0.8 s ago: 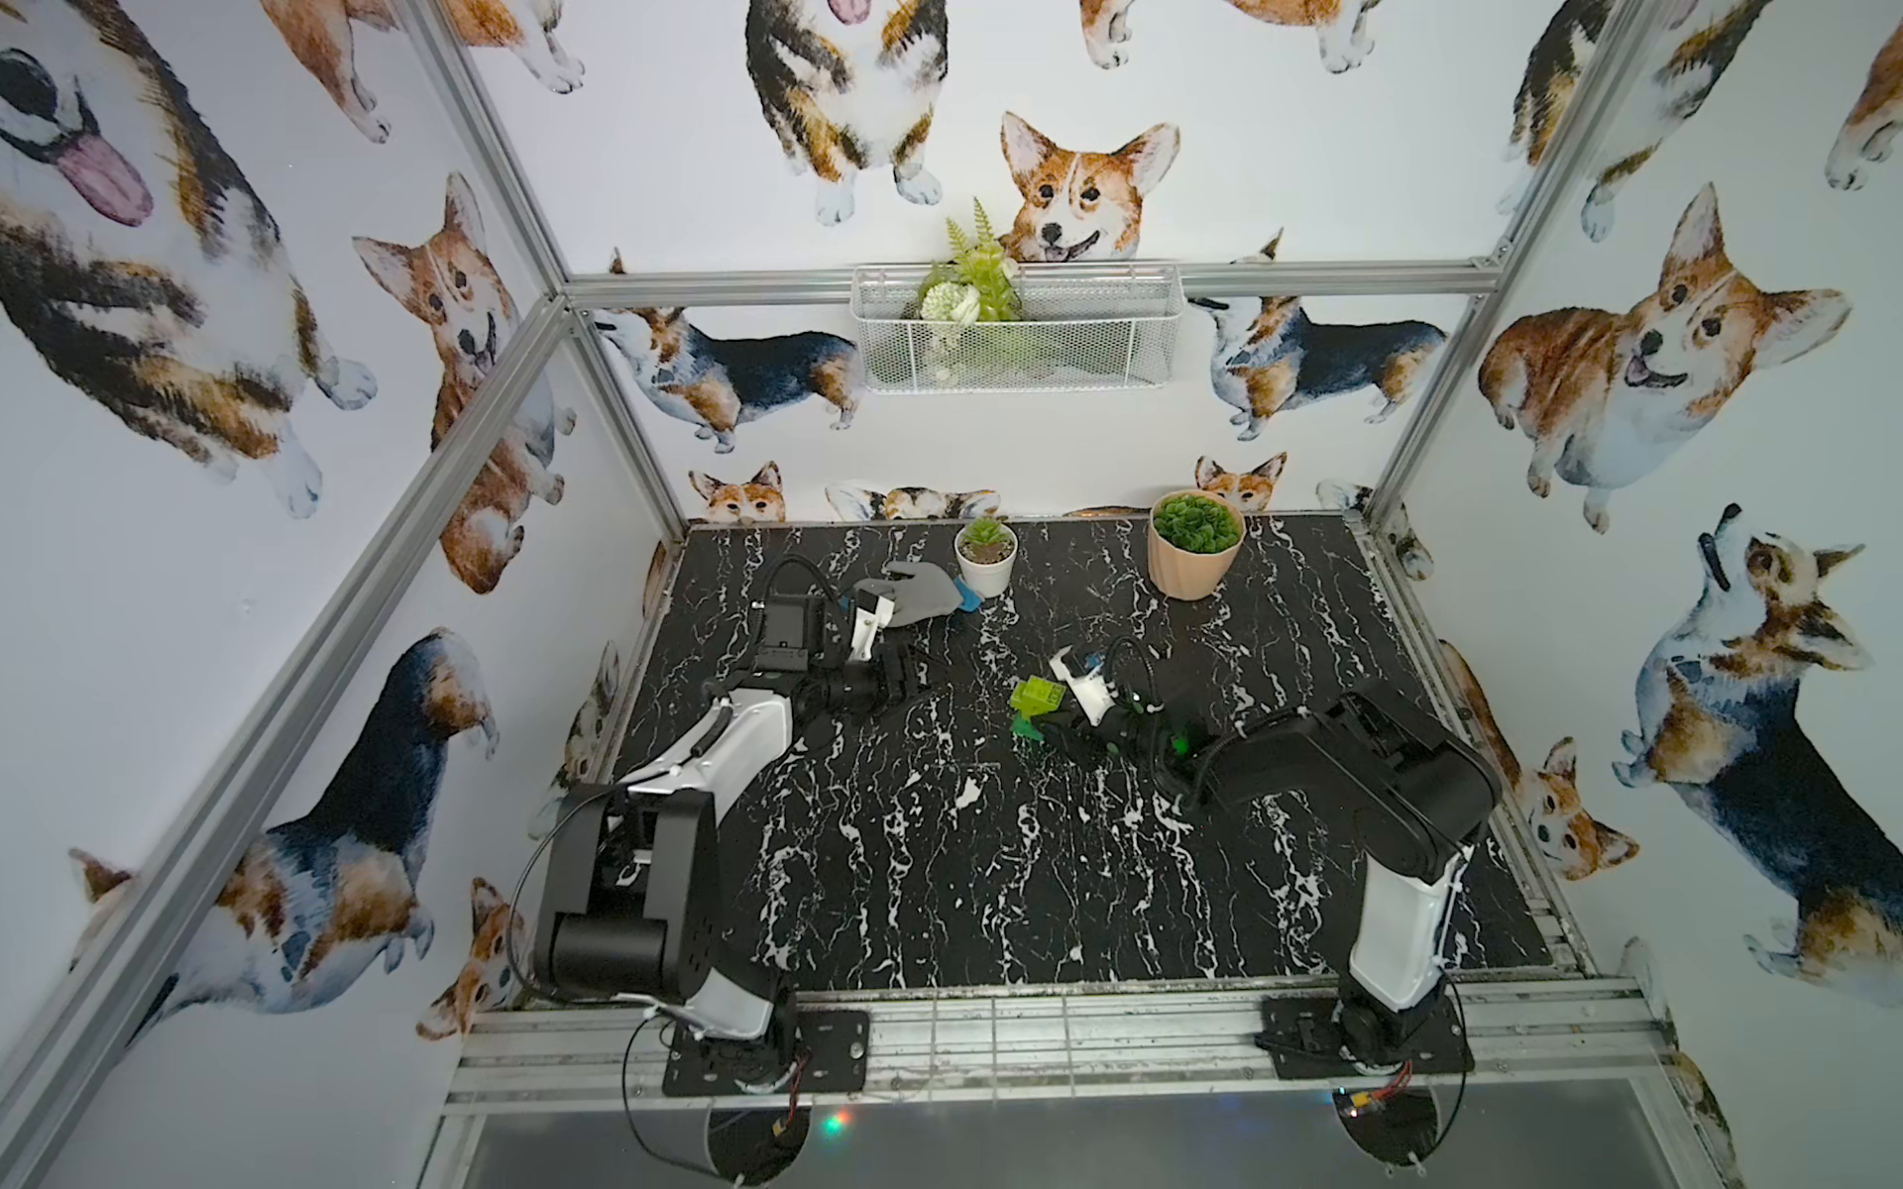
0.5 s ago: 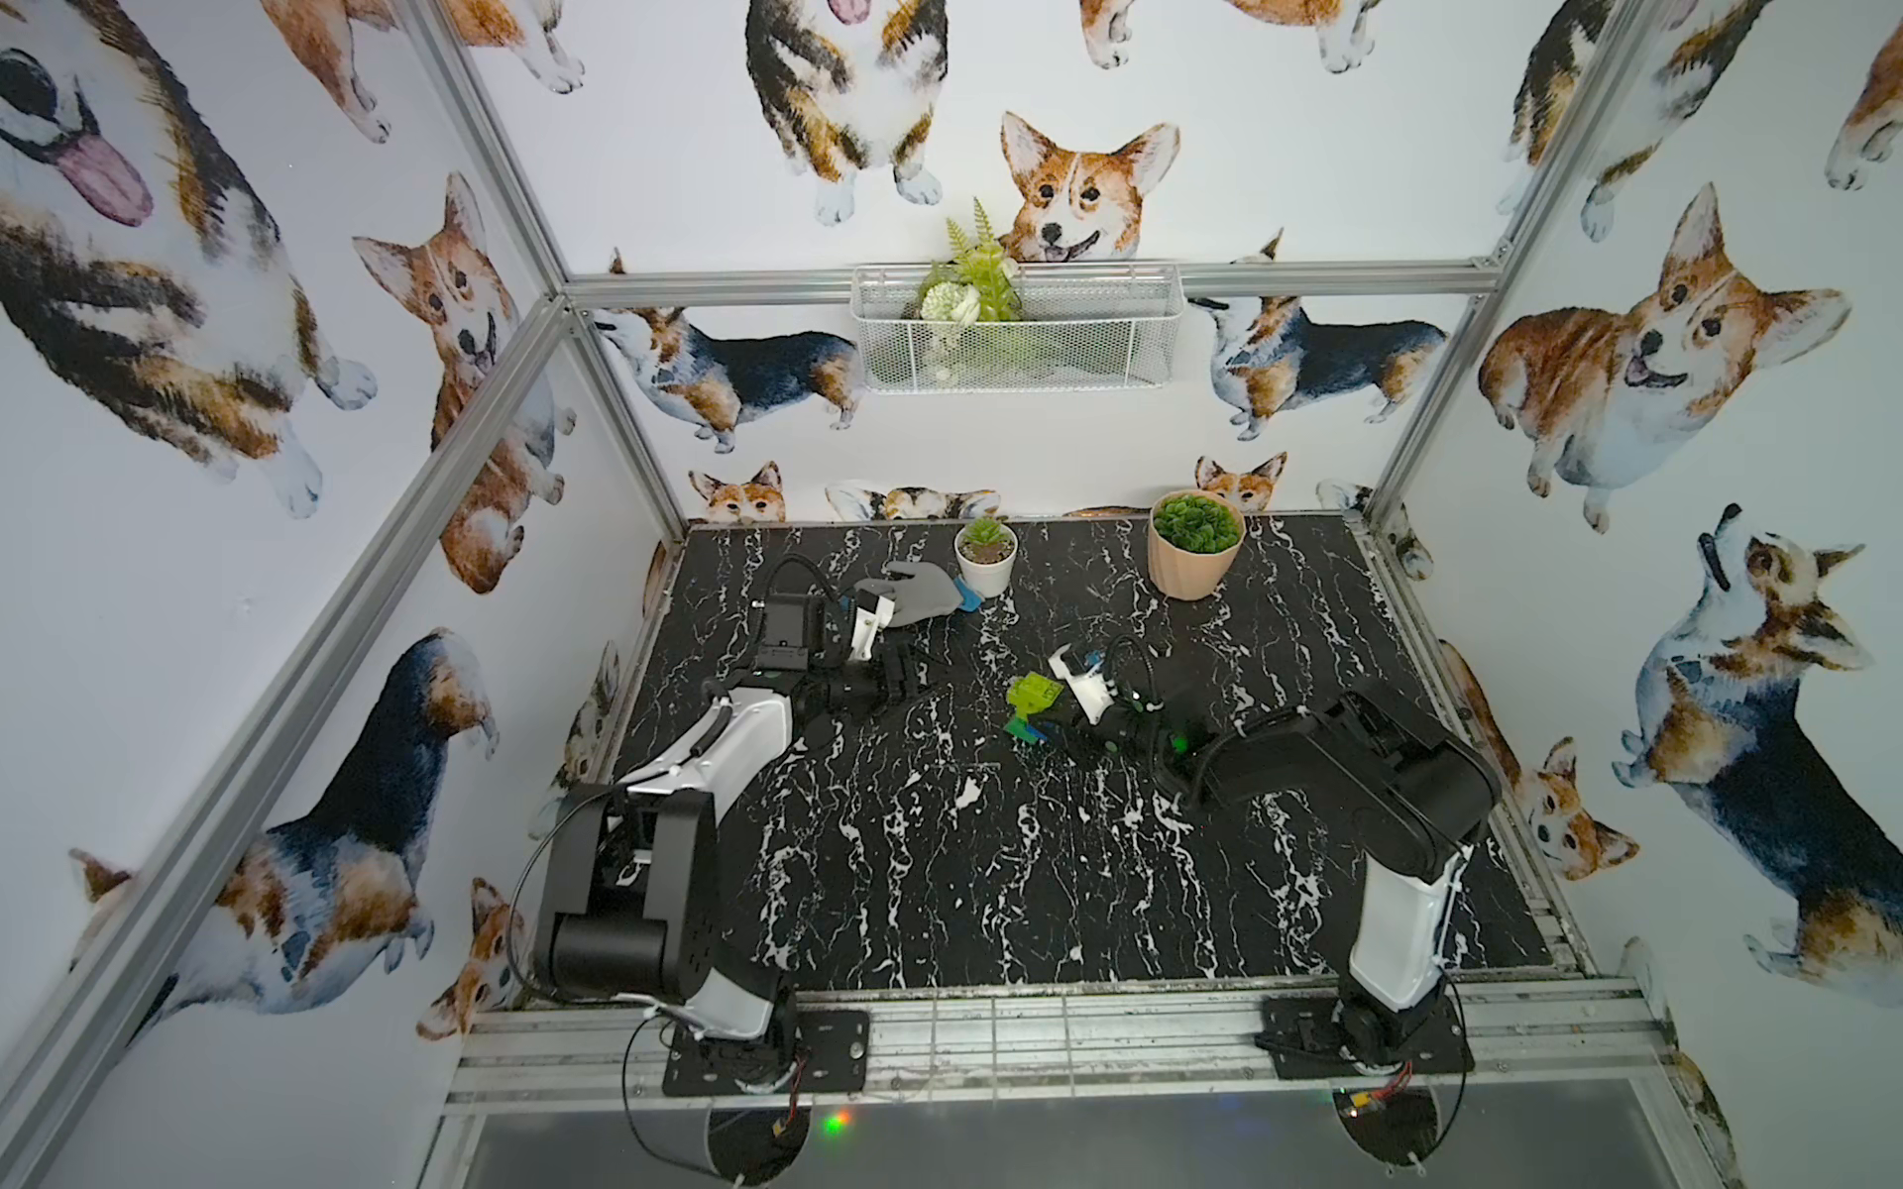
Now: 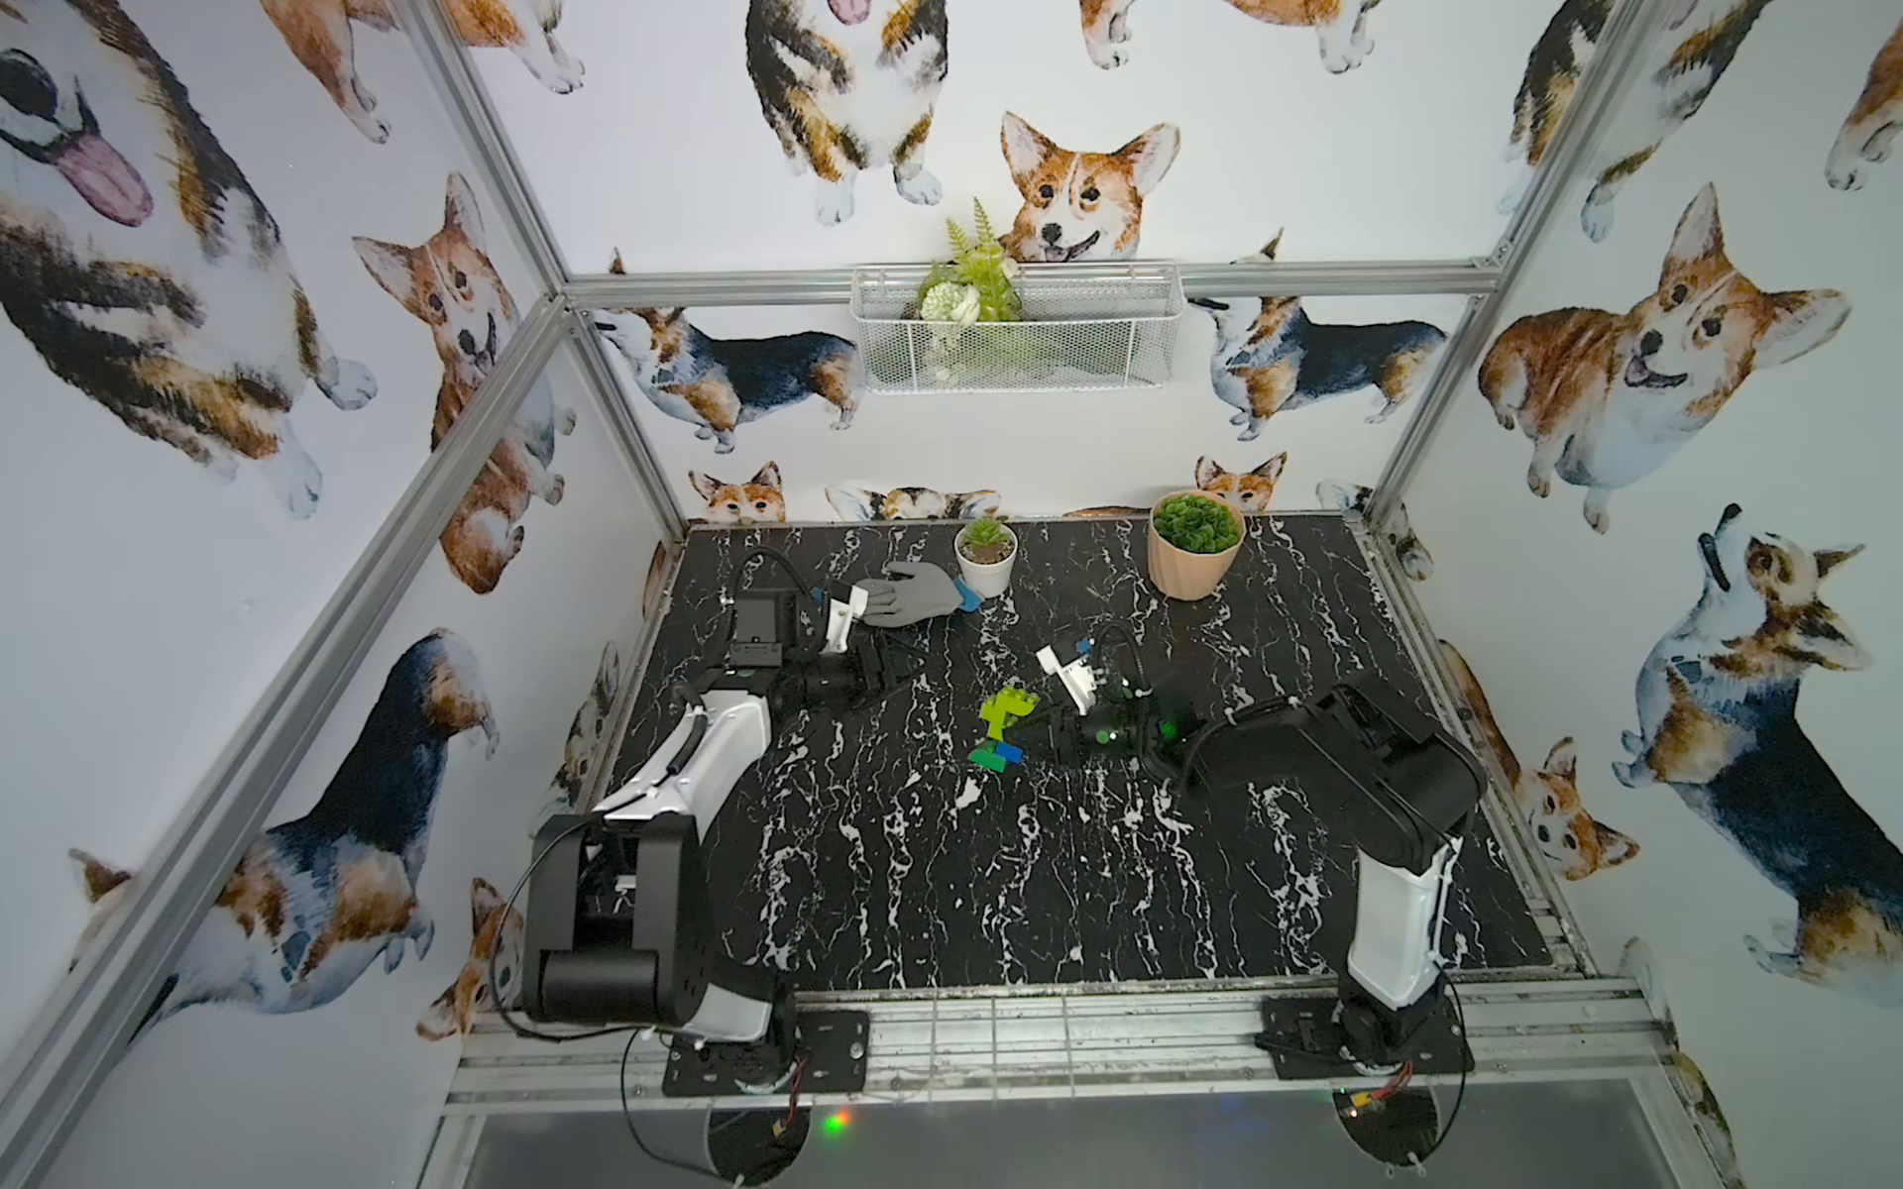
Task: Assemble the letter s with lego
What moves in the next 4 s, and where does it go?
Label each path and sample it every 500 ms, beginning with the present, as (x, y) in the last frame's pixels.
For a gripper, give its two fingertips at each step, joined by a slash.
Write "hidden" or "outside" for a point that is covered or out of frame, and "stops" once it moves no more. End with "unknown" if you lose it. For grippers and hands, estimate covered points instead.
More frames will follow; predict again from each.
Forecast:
green and blue lego assembly: (1002, 728) (978, 764) (976, 777) (982, 785) (1002, 786) (1013, 787) stops
left gripper: (916, 669)/(913, 657) (904, 666)/(901, 654) (902, 666)/(899, 654) (901, 666)/(898, 654) (901, 664)/(898, 652) (899, 663)/(896, 651) (891, 684)/(886, 668) (844, 704)/(836, 688) (842, 688)/(828, 676)
right gripper: (1002, 740)/(1008, 725) (978, 770)/(981, 755) (978, 780)/(979, 768) (985, 787)/(985, 773) (1000, 782)/(1000, 767) (1017, 783)/(1012, 766) (1089, 732)/(1085, 712) (1242, 715)/(1241, 691) (1264, 699)/(1268, 678)

